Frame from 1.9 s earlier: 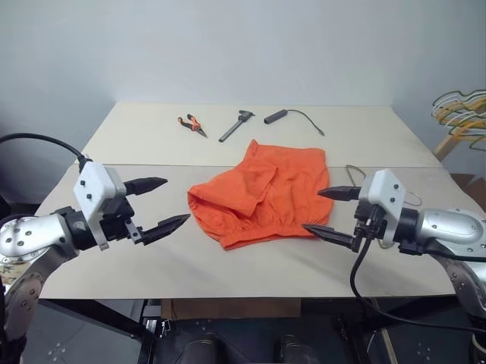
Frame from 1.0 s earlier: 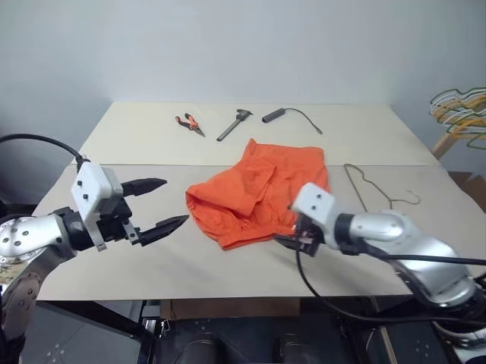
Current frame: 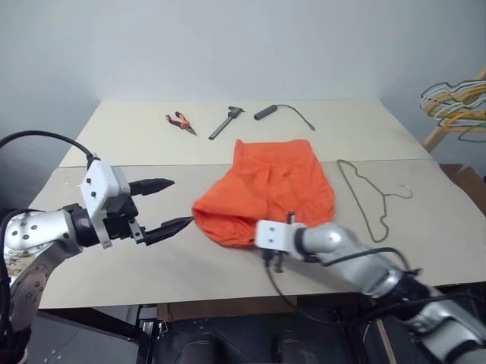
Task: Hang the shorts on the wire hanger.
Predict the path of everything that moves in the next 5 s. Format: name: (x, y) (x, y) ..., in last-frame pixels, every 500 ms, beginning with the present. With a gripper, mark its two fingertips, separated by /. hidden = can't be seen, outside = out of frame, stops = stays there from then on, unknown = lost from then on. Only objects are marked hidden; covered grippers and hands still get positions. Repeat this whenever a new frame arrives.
orange shorts: (267, 195) (287, 200) (287, 200) (286, 200) (286, 200) (281, 200) (272, 204) (267, 206) (265, 206) stops
olive green wire hanger: (373, 199) (363, 194) (362, 194) (362, 193) (362, 193) (359, 193) (358, 193) (356, 193) (355, 193) (351, 191) (350, 190)
left gripper: (175, 182)/(194, 218) (186, 184)/(204, 219) (195, 186)/(210, 221) (203, 188)/(217, 224) (207, 189)/(221, 225) (202, 186)/(217, 224) (199, 188)/(213, 227) (192, 196)/(198, 237) (200, 227)/(192, 267) (197, 232)/(183, 266) (185, 242)/(180, 248)
right gripper: (257, 240)/(256, 245) (317, 233)/(314, 253) (312, 227)/(303, 255) (305, 218)/(295, 242) (288, 221)/(284, 230) (246, 191)/(247, 196) (191, 209)/(193, 224) (220, 209)/(218, 237) (269, 212)/(266, 246) (271, 213)/(268, 247) (275, 214)/(272, 248)

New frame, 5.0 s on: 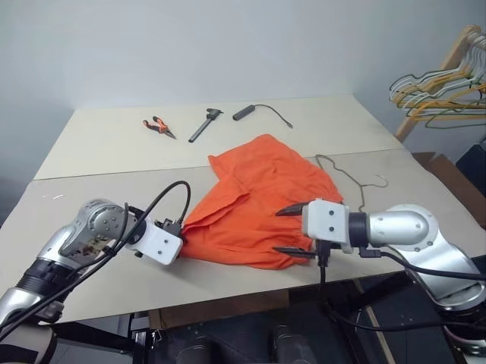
orange shorts: (262, 206) (260, 206) (260, 202) (251, 172) (243, 142) (236, 108) (234, 159) (228, 202) (222, 222) (218, 231) (220, 235)
olive green wire hanger: (350, 190) (348, 190) (347, 190) (347, 190) (347, 190) (342, 186) (331, 184) (333, 181) (340, 181) (340, 181) (344, 182)
left gripper: (185, 242)/(180, 248) (183, 238)/(181, 242) (182, 240)/(181, 243) (184, 173)/(183, 177) (185, 106)/(185, 110) (160, 49)/(160, 54) (166, 155)/(166, 159) (158, 260)/(157, 264) (165, 315)/(164, 319) (168, 325)/(168, 333) (183, 238)/(190, 263)
right gripper: (275, 214)/(272, 248) (287, 233)/(287, 266) (292, 246)/(292, 254) (291, 173)/(291, 180) (289, 100)/(289, 106) (290, 56)/(291, 61) (288, 154)/(290, 160) (290, 237)/(292, 242) (291, 242)/(294, 246) (301, 240)/(303, 245) (340, 213)/(334, 221)

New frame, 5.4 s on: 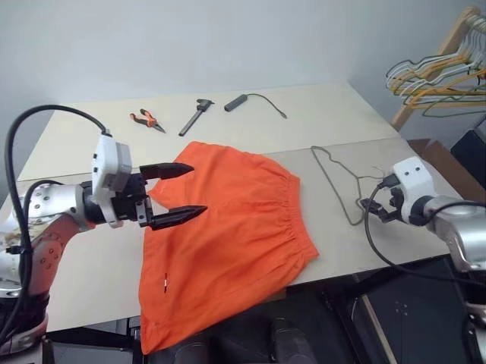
olive green wire hanger: (347, 183) (341, 181) (336, 183) (314, 172) (289, 158) (263, 144) (261, 141) (255, 153) (255, 166) (257, 168) (287, 174)
left gripper: (194, 168)/(208, 207) (204, 171)/(216, 212) (205, 175)/(215, 216) (209, 173)/(217, 210) (215, 170)/(220, 201) (220, 168)/(223, 192) (220, 177)/(221, 185) (212, 183)/(212, 187) (209, 188)/(209, 192) (210, 189)/(210, 192) (208, 170)/(209, 188)
right gripper: (371, 191)/(360, 202) (354, 202)/(351, 208) (354, 202)/(353, 206) (346, 182)/(346, 186) (335, 158)/(335, 162) (323, 133)/(325, 137) (323, 129)/(322, 134) (329, 134)/(320, 160) (316, 162)/(307, 195) (298, 188)/(294, 202) (315, 215)/(313, 219)

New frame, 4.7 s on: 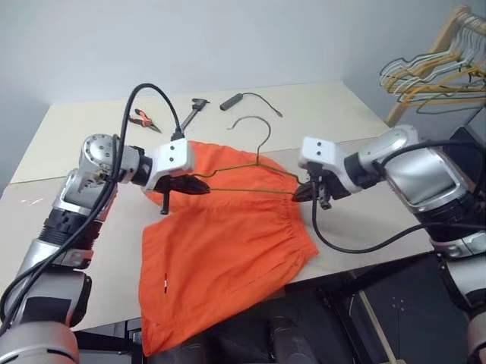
orange shorts: (221, 238) (224, 237) (226, 237) (230, 235) (224, 240) (226, 239) (228, 237) (230, 234) (224, 235) (217, 236) (214, 239)
olive green wire hanger: (257, 168) (308, 177) (368, 226) (365, 225) (349, 221) (335, 212) (321, 203) (310, 184) (289, 173) (268, 162) (256, 160)
left gripper: (210, 189)/(210, 192) (206, 158)/(209, 186) (222, 181)/(217, 223) (220, 184)/(215, 226) (217, 187)/(212, 229) (215, 187)/(210, 229) (212, 187)/(208, 229) (210, 187)/(205, 228) (211, 167)/(204, 208) (213, 147)/(203, 188) (211, 155)/(204, 182)
right gripper: (293, 195)/(292, 199) (329, 228)/(327, 232) (363, 278)/(362, 283) (358, 275)/(358, 279) (349, 269)/(349, 273) (336, 256)/(336, 260) (324, 243)/(324, 246) (314, 224)/(314, 227) (309, 209)/(308, 213) (303, 195)/(302, 199) (298, 190)/(297, 194)

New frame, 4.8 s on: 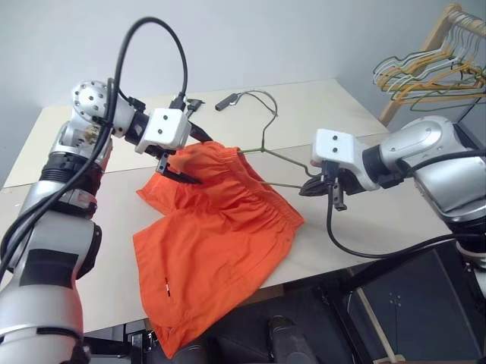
orange shorts: (215, 237) (213, 241) (213, 243) (215, 241) (217, 239) (228, 238) (241, 237) stops
olive green wire hanger: (259, 159) (251, 162) (249, 168) (245, 156) (240, 145) (234, 157) (224, 173) (223, 179) (224, 189) (228, 196) (234, 196)
left gripper: (213, 141)/(203, 183) (207, 175)/(207, 180) (204, 184)/(204, 188) (200, 181)/(200, 186) (196, 179)/(196, 183) (188, 190)/(187, 194) (179, 200)/(179, 203) (178, 201)/(177, 205) (177, 203)/(176, 207) (179, 203)/(178, 207) (184, 201)/(184, 205)
right gripper: (300, 190)/(299, 194) (295, 190)/(294, 193) (314, 177)/(308, 196) (304, 198)/(289, 213) (294, 220)/(271, 229) (297, 214)/(292, 217) (318, 203)/(317, 207) (325, 202)/(324, 206) (327, 202)/(326, 205) (312, 194)/(311, 203) (288, 182)/(283, 201)

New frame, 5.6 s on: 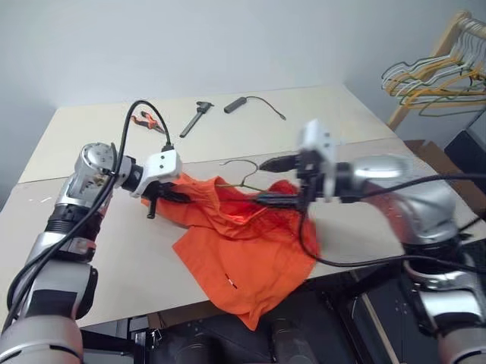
orange shorts: (241, 240) (241, 240) (241, 239) (241, 239) (241, 239) (240, 238) (241, 237) (244, 235) (246, 235) (248, 234) (249, 231)
olive green wire hanger: (241, 196) (239, 196) (236, 197) (237, 195) (242, 196) (252, 201) (258, 193) (261, 187) (259, 191) (257, 189) (256, 185)
left gripper: (191, 198)/(190, 202) (189, 189)/(186, 201) (185, 179)/(181, 201) (174, 185)/(171, 210) (164, 196)/(163, 204) (154, 197)/(154, 201) (155, 203)/(155, 208) (157, 189)/(155, 210) (185, 181)/(178, 215) (210, 191)/(205, 210) (217, 198)/(216, 202)
right gripper: (258, 168)/(251, 199) (241, 179)/(234, 197) (236, 187)/(234, 193) (236, 188)/(235, 191) (240, 189)/(240, 192) (248, 193)/(247, 196) (253, 185)/(253, 189) (256, 179)/(256, 183) (255, 183)/(255, 186) (253, 181)/(253, 184) (253, 176)/(253, 179)

